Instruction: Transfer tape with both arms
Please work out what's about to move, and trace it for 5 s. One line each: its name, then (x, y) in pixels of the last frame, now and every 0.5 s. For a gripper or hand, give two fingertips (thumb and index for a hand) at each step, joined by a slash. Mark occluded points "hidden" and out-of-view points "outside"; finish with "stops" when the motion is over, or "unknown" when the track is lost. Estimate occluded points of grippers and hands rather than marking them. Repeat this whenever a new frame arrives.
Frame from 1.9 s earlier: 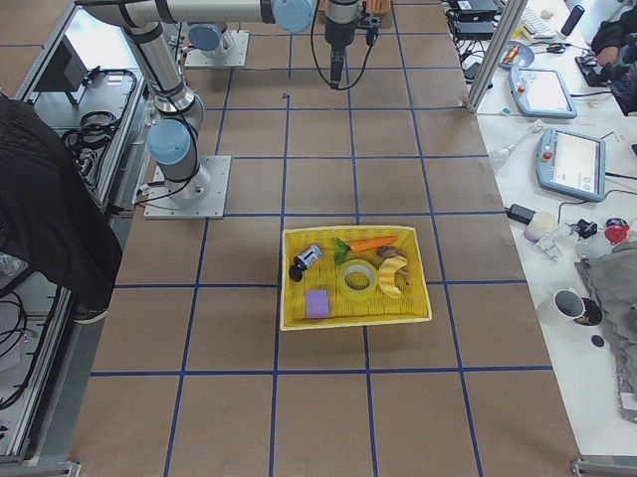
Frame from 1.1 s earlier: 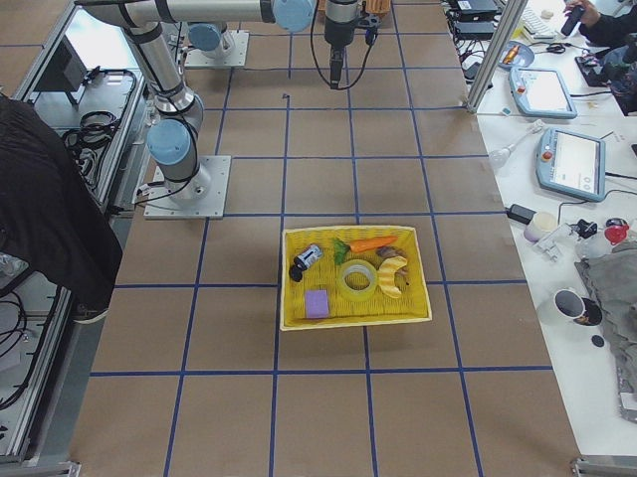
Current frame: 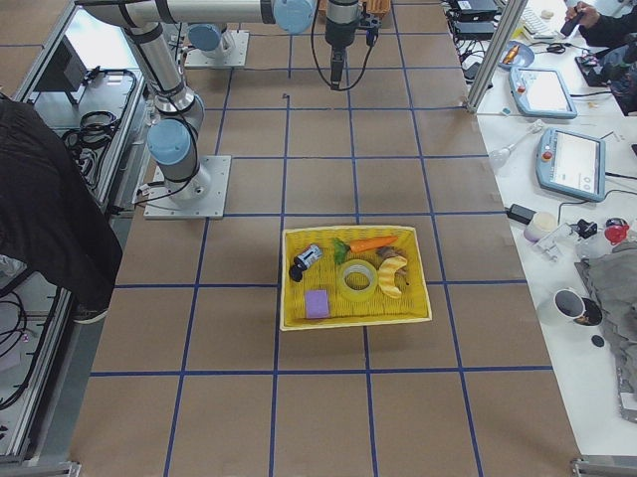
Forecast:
hand on the left: outside outside outside outside outside outside (41, 225)/(31, 236) (89, 244)/(86, 259) (47, 362)/(52, 370) outside outside
robot's right gripper: (337, 70)/(335, 89) (337, 70)/(335, 89) (335, 70)/(333, 89) (335, 69)/(333, 89) (335, 68)/(332, 88) (335, 68)/(332, 88) (336, 70)/(333, 90) (345, 84)/(339, 105) (351, 101)/(343, 122) (356, 127)/(349, 150) (372, 192)/(365, 218)

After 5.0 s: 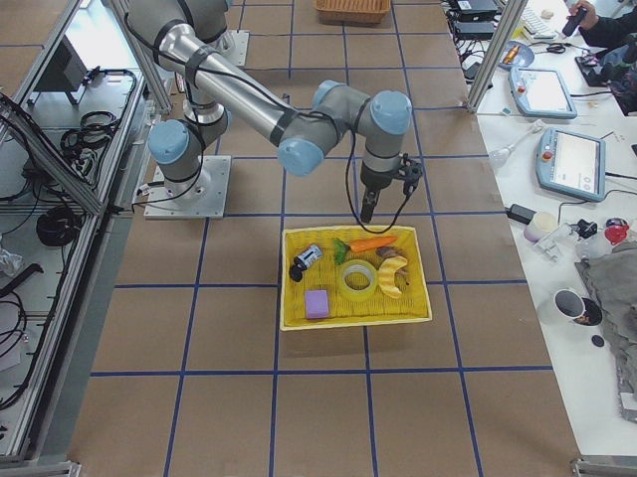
yellow tape roll: (357, 279) (358, 279) (358, 279) (356, 279) (351, 277) (350, 271) (351, 264) (352, 258) (353, 253) (359, 215) (368, 159)
robot's right gripper: (372, 194)/(365, 220) (376, 243)/(367, 267) (368, 255)/(358, 278) (360, 256)/(351, 277) (356, 261)/(351, 272) (356, 263)/(353, 268) (356, 251)/(353, 256) (356, 245)/(353, 251) (357, 241)/(355, 246) (370, 202)/(368, 207) (379, 135)/(377, 140)

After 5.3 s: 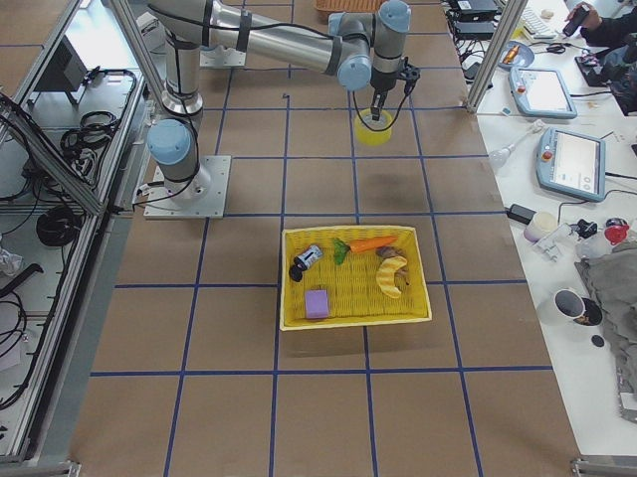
yellow tape roll: (373, 127) (368, 114) (364, 105) (358, 102) (357, 102) (357, 103) (357, 103) (357, 103) (357, 103) (357, 103) hidden
hand on the right: (580, 9)/(569, 15) (580, 10)/(569, 16) (579, 11)/(569, 17) (580, 13)/(569, 18) (581, 16)/(569, 20) (582, 20)/(568, 22) (583, 24)/(567, 25) stops
robot's left gripper: outside outside outside outside outside outside outside (346, 28)/(350, 37) (354, 62)/(359, 73) (356, 83)/(360, 95) (354, 95)/(356, 102)
robot's right gripper: (377, 115)/(375, 119) (374, 102)/(373, 106) (366, 91)/(364, 95) (362, 91)/(360, 94) (366, 83)/(360, 94) (376, 67)/(368, 85) (381, 69)/(376, 89) (375, 76)/(371, 96) (373, 83)/(371, 104) (372, 84)/(369, 105) (369, 85)/(366, 106)

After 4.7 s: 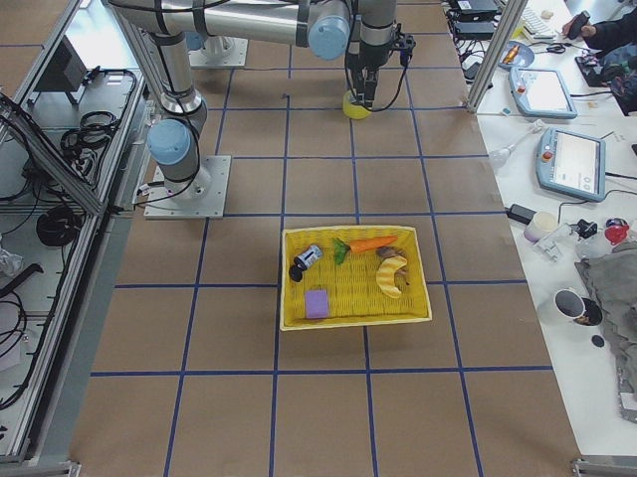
robot's left gripper: (356, 89)/(359, 100) (354, 96)/(355, 99) (361, 65)/(362, 68) (366, 14)/(366, 17) outside outside outside outside outside outside outside

